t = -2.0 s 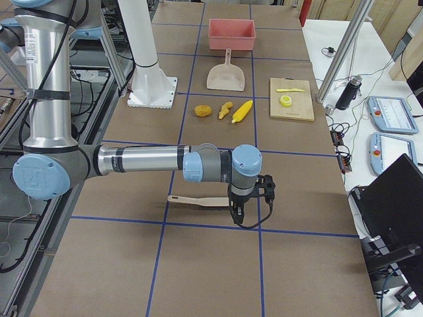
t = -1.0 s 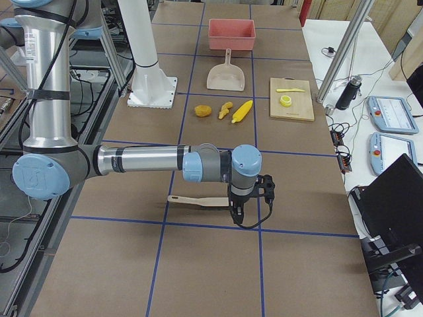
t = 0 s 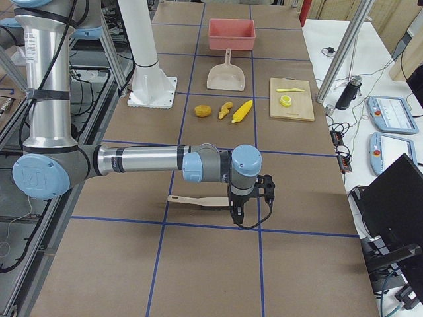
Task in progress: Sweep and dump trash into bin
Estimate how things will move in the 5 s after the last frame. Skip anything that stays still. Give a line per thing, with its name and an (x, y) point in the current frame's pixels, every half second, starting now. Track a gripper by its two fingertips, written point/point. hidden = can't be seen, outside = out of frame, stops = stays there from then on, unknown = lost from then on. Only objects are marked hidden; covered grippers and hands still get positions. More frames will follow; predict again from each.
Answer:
robot's left gripper: outside outside (262, 5)/(255, 10) (260, 13)/(250, 18) (257, 19)/(246, 23) (254, 26)/(241, 29) (248, 44)/(234, 45) (239, 53)/(226, 54) (234, 59)/(221, 59) (236, 60)/(223, 60) (235, 64)/(222, 64)
robot's right gripper: (235, 196)/(236, 219) (236, 196)/(237, 218) (238, 195)/(241, 218) (239, 203)/(243, 226) (239, 201)/(242, 224) (230, 191)/(231, 213) (214, 191)/(211, 212) (195, 188)/(191, 208) (189, 184)/(185, 204) (185, 184)/(181, 203) (179, 190)/(175, 207)

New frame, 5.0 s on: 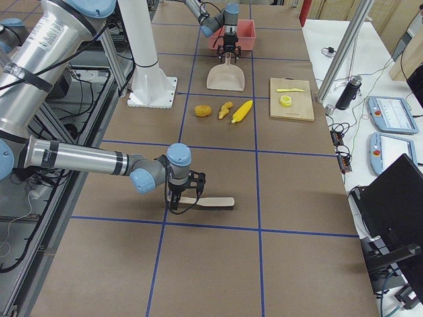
beige hand brush with black bristles: (205, 202) (206, 194) (207, 186) (207, 164) (206, 143) (201, 131) (195, 120) (195, 112) (202, 106) (209, 102) (216, 98)
robot's right gripper: (179, 190)/(175, 208) (176, 197)/(175, 203) (178, 182)/(177, 188) (179, 153)/(178, 158) (182, 133)/(181, 138) (181, 117)/(180, 121) (169, 108)/(167, 112) (171, 99)/(169, 102) (178, 95)/(177, 98) (188, 89)/(186, 93) (193, 86)/(191, 89)

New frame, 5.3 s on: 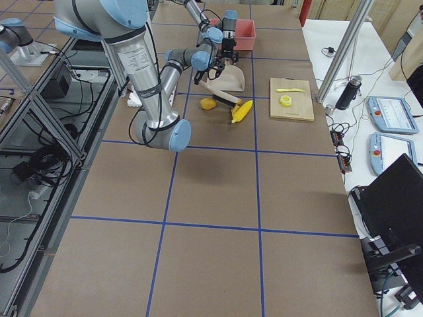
beige hand brush with black bristles: (221, 96) (213, 98) (205, 101) (203, 100) (216, 94) (217, 94) (218, 95) (221, 98) (230, 105) (240, 113) (243, 116)
yellow-brown toy potato: (208, 104) (208, 103) (209, 103) (209, 103) hidden hidden hidden (235, 79) hidden hidden hidden
robot's right gripper: (198, 82)/(196, 85) (192, 83)/(190, 86) (174, 89)/(172, 92) (182, 86)/(180, 89) (195, 79)/(193, 81) (202, 72)/(200, 75) (201, 70)/(199, 73) (197, 82)/(195, 85) (199, 99)/(199, 102) (214, 113)/(215, 116) (222, 117)/(223, 120)

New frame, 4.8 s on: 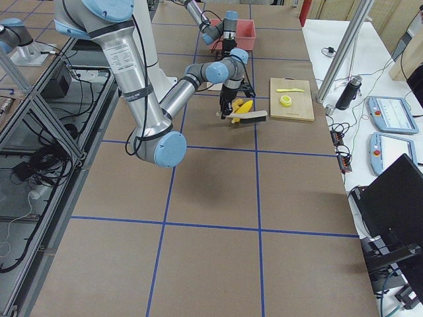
beige hand brush with black bristles: (245, 117) (240, 115) (233, 110) (225, 103) (221, 97) (220, 91) (220, 86) (222, 84) (224, 84) (224, 101) (223, 118)
toy ginger root: (237, 106) (236, 104) (232, 102) (229, 95) (227, 90) (225, 87) (223, 86) hidden hidden hidden (224, 85)
yellow toy corn cob: (243, 112) (242, 111) (240, 106) (236, 100) (234, 96) (233, 92) (232, 91) (232, 94) (232, 99) (233, 115) (235, 131)
robot's right gripper: (221, 116)/(222, 119) (218, 115)/(220, 119) (209, 110)/(210, 113) (202, 101)/(203, 105) (198, 94)/(199, 97) (197, 87)/(197, 90) (195, 83)/(196, 86) (196, 76)/(196, 80) (200, 78)/(200, 82) (200, 101)/(200, 104) (197, 110)/(196, 114)

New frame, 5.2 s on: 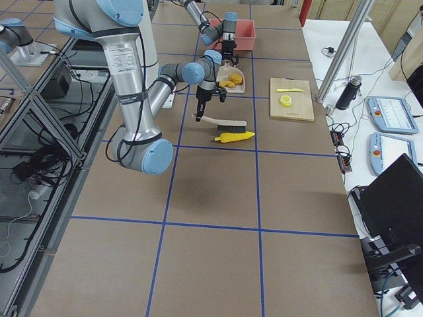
beige hand brush with black bristles: (223, 124) (227, 128) (231, 138) (235, 144) (236, 135) (233, 134) (230, 133) (228, 130) (226, 127) (223, 120) (219, 111)
yellow toy corn cob: (235, 137) (237, 143) (238, 145) (237, 144) (236, 141) (235, 139) (235, 137) (234, 132) (232, 126) (230, 117) (230, 106)
robot's right gripper: (197, 118)/(197, 121) (200, 123)/(200, 126) (202, 131)/(203, 134) (208, 144)/(209, 147) (209, 129)/(209, 131) (201, 110)/(201, 113) (198, 116)/(198, 119) (205, 133)/(206, 135) (203, 127)/(204, 130) (194, 110)/(194, 113) (185, 96)/(185, 99)

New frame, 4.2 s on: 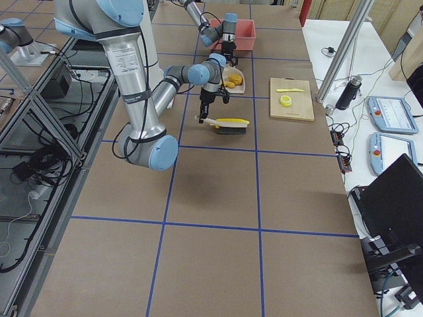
beige hand brush with black bristles: (225, 125) (221, 116) (217, 107) (216, 99) (219, 95) (219, 90) (220, 84) (219, 83) (218, 88) (220, 91) (223, 92)
yellow toy corn cob: (231, 123) (230, 112) (230, 101) (229, 93) (229, 93) (229, 89) (228, 84) stops
robot's right gripper: (200, 121)/(200, 124) (190, 103)/(190, 106) (185, 95)/(185, 98) (192, 94)/(192, 97) (195, 90)/(195, 93) (198, 86)/(198, 89) (197, 78)/(197, 81) (196, 78)/(195, 81) (194, 83)/(194, 86) (193, 84)/(193, 86) (199, 92)/(199, 95)

